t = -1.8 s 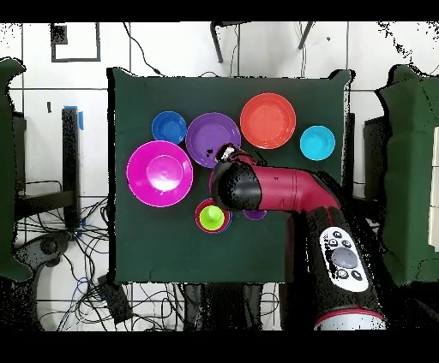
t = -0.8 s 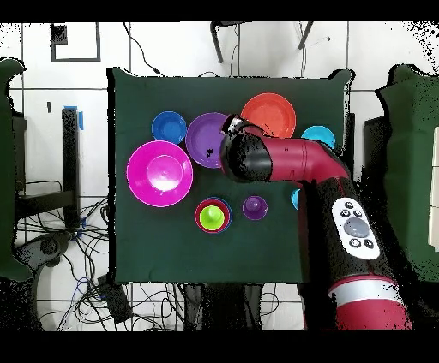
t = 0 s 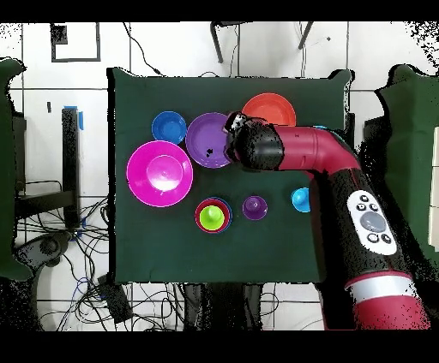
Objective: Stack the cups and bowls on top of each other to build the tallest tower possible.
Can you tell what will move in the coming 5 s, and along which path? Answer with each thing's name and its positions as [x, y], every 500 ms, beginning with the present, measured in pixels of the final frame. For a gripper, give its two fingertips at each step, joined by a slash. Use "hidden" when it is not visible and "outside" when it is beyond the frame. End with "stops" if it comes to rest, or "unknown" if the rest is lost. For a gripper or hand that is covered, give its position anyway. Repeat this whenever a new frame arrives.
small red cup: hidden hidden hidden [261, 103] [263, 108] [285, 108] [291, 107] [290, 108] [283, 112] [284, 115] [296, 113]
gripper: [242, 119]/[254, 126] [264, 118]/[278, 126] [271, 104]/[285, 110] [261, 98]/[275, 104] [262, 104]/[275, 109] [284, 103]/[297, 108] [295, 100]/[308, 104] [288, 101]/[300, 105] [279, 104]/[291, 108] [283, 108]/[296, 111] [298, 102]/[312, 106]

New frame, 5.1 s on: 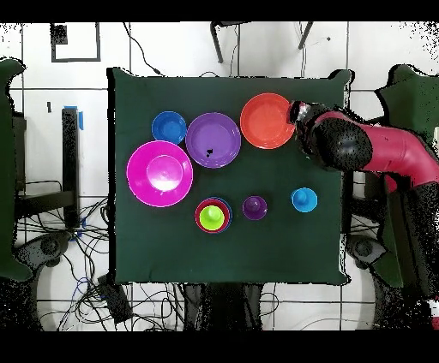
small red cup: [298, 113] [294, 118] [292, 124] [294, 128] [287, 134] [282, 138] [298, 135] [308, 135] [307, 140] [303, 149] [305, 152]
gripper: [298, 102]/[312, 106] [294, 107]/[308, 111] [290, 113]/[303, 117] [290, 119]/[303, 123] [283, 124]/[295, 128] [276, 129]/[287, 133] [292, 127]/[304, 131] [309, 123]/[322, 128] [304, 131]/[316, 134] [299, 138]/[311, 142] [301, 142]/[313, 145]

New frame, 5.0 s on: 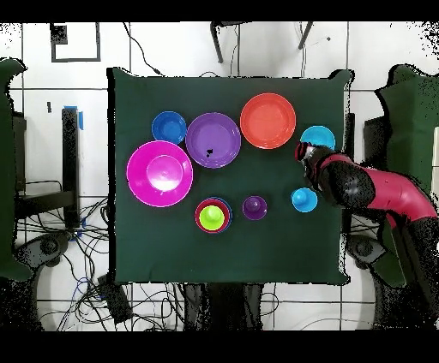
small red cup: [305, 152] [303, 158] [293, 164] [288, 165] [286, 163] [288, 162] [293, 165] [296, 166] [297, 166] [300, 166] [307, 162]
gripper: [301, 142]/[313, 145] [297, 148]/[309, 151] [286, 155]/[297, 156] [279, 156]/[290, 157] [278, 154]/[289, 156] [279, 154]/[290, 155] [285, 157]/[296, 158] [288, 157]/[299, 158] [288, 158]/[299, 159] [292, 159]/[303, 159] [298, 155]/[310, 155]

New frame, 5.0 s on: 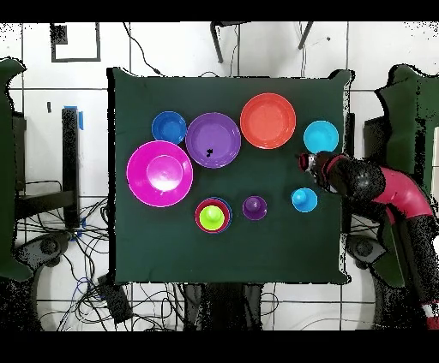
small red cup: [307, 162] [310, 160] [314, 161] [311, 166] [302, 164] [298, 162] [302, 158] [304, 155] [304, 149] [310, 149] [323, 156]
gripper: [298, 155]/[310, 155] [302, 152]/[314, 152] [306, 152]/[318, 152] [303, 157]/[316, 157] [295, 157]/[307, 155] [289, 154]/[301, 153] [293, 150]/[306, 149] [296, 147]/[309, 146] [298, 142]/[311, 144] [309, 143]/[320, 150] [325, 152]/[336, 160]

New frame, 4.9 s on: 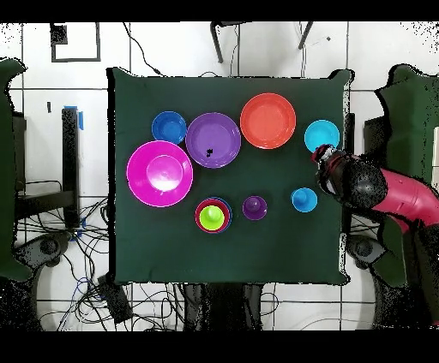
small red cup: [322, 156] [324, 155] [318, 142] [324, 139] [332, 140] [328, 137] [320, 130] [321, 126] hidden hidden hidden
gripper: [323, 150]/[333, 158] [327, 152]/[338, 160] [320, 138]/[331, 147] [326, 132]/[336, 141] [335, 135]/[344, 145] [333, 132]/[343, 143] [326, 127]/[335, 138] [326, 121]/[334, 132] [319, 116]/[328, 127] [311, 114]/[319, 125] [311, 114]/[319, 124]

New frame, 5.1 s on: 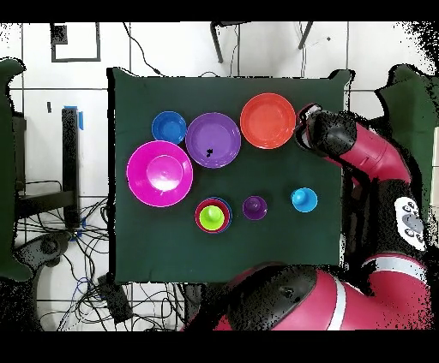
gripper: [311, 114]/[319, 124] [307, 119]/[315, 129] [302, 119]/[311, 129] [304, 117]/[312, 127] [304, 116]/[312, 126] [299, 119]/[307, 129] [296, 119]/[304, 129] [296, 119]/[304, 129] [298, 117]/[306, 127] [303, 113]/[311, 123] [307, 113]/[315, 123]

